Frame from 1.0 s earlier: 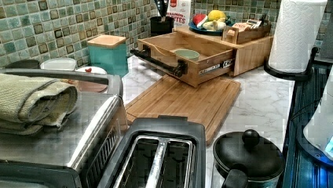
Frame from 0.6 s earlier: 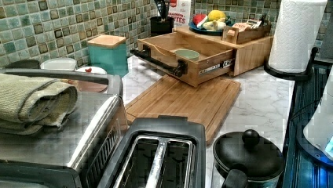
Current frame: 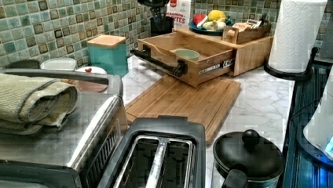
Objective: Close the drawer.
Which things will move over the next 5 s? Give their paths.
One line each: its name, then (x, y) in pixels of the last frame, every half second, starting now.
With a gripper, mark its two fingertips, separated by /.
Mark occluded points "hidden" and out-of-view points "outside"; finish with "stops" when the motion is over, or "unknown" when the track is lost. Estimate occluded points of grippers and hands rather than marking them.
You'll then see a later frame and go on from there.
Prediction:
wooden drawer with black handle: (184, 58) (184, 58) (184, 58) (184, 58) (184, 58) (184, 58) (184, 58) (185, 57) (189, 56) (198, 53) (208, 50)
black robot gripper: (157, 30)/(160, 30) (148, 38)/(151, 38) (139, 41)/(142, 41) (134, 49)/(138, 49) (134, 56)/(137, 57) (138, 62)/(141, 62) (144, 67)/(147, 67) (151, 70)/(154, 71) (159, 69)/(162, 70) (170, 61)/(173, 62) (185, 57)/(188, 57)

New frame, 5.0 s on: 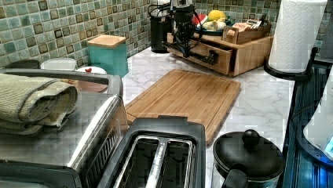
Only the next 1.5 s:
black robot gripper: (185, 57)/(188, 57) (187, 56)/(190, 57) (190, 55)/(193, 56) (191, 55)/(195, 56)

